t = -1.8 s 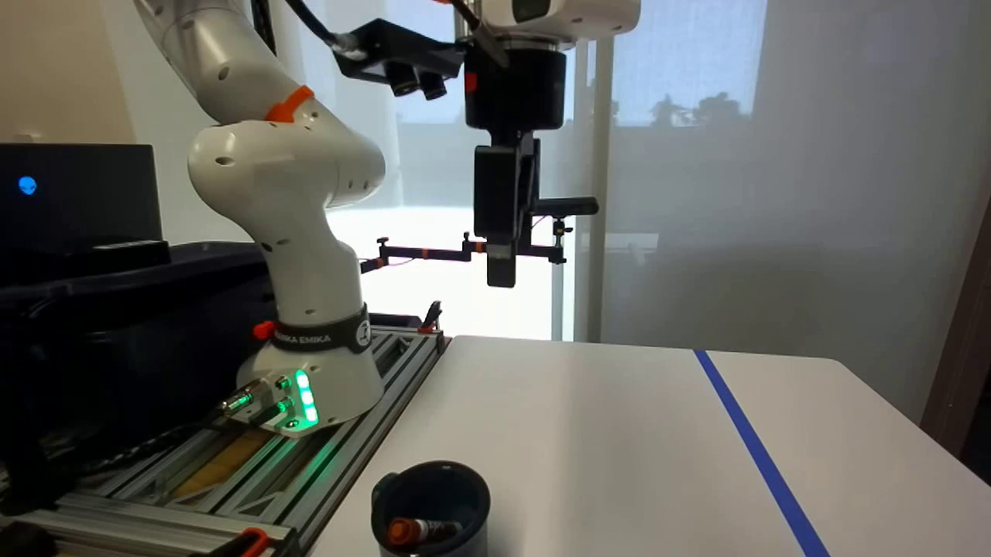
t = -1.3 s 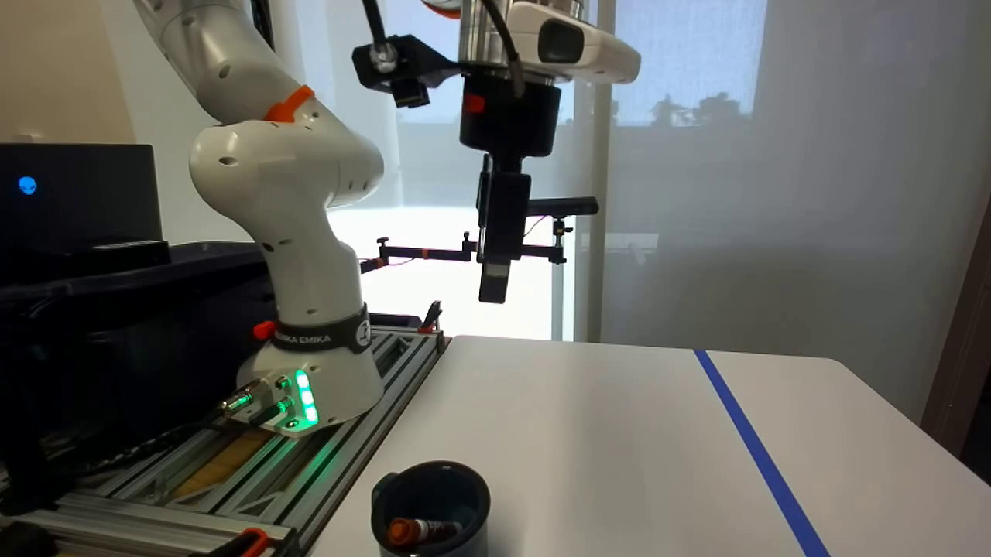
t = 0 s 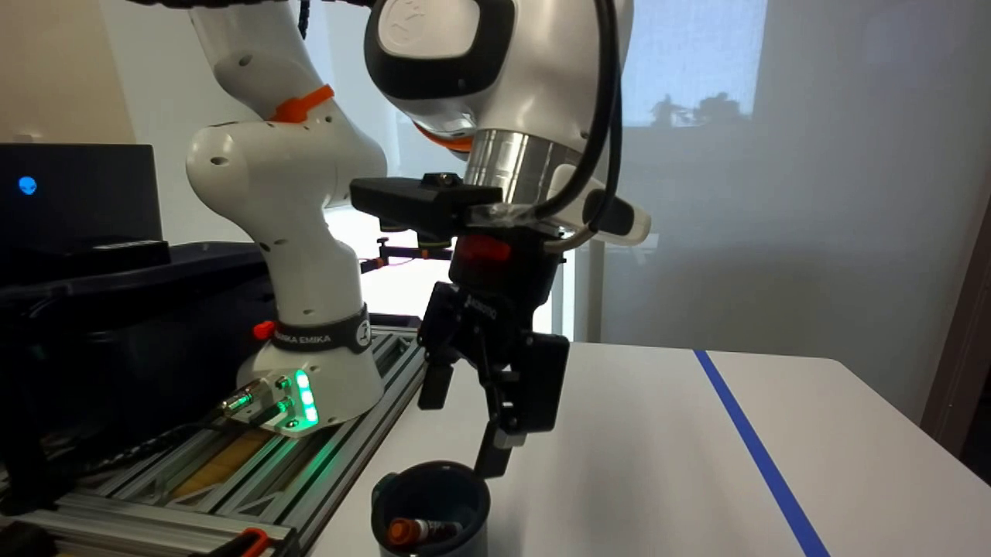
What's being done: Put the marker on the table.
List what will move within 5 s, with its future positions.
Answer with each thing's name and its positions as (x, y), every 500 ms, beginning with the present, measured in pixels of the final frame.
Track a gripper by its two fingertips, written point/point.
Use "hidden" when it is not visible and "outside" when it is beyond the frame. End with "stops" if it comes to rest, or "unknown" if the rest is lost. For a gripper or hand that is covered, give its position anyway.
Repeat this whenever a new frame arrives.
gripper: (487, 475)/(431, 412) (483, 482)/(427, 417) (476, 505)/(417, 434) (472, 526)/(410, 453) (480, 542)/(411, 470) (471, 544)/(408, 469) (445, 539)/(393, 460) (436, 548)/(387, 466) outside/(389, 477) outside/(393, 491) (417, 549)/(401, 513)

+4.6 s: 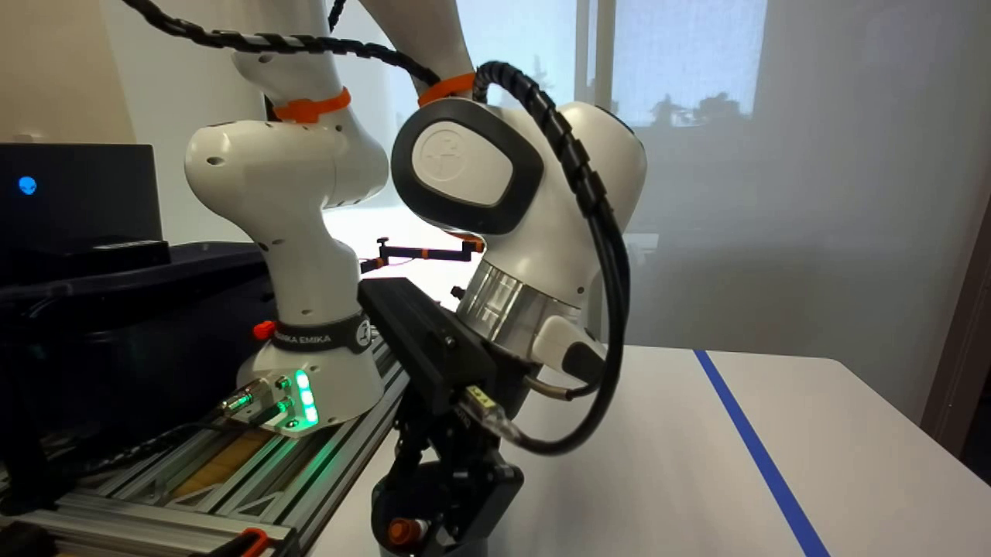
red-capped marker: (424, 531) (424, 526) (424, 526) (424, 525) (424, 525) (425, 523) (425, 516) (422, 493) (419, 443) (453, 387) (506, 391)
gripper: outside/(394, 492) (417, 549)/(401, 514) (421, 554)/(399, 507) (422, 550)/(403, 512) (422, 550)/(402, 512) (409, 540)/(399, 521) (403, 537)/(394, 520) (401, 501)/(392, 485) (399, 425)/(391, 411) (427, 359)/(419, 348) (485, 343)/(475, 335)

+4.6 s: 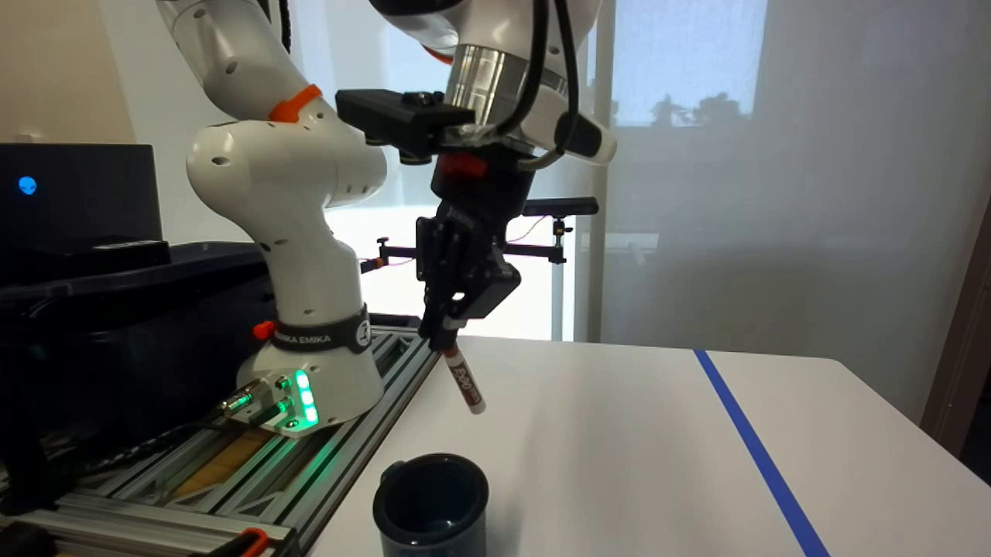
red-capped marker: (461, 376) (517, 395) (573, 414) (581, 453) (581, 495) (586, 521) (581, 530) (551, 517) (536, 509) (549, 517) (565, 526)
gripper: (437, 350)/(428, 340) (501, 350)/(490, 341) (558, 405)/(545, 396) (563, 455)/(550, 444) (570, 508)/(556, 496) (576, 553)/(560, 540) outside/(547, 543) (617, 545)/(538, 482) (591, 482)/(533, 421) (590, 474)/(550, 411) (591, 475)/(553, 412)

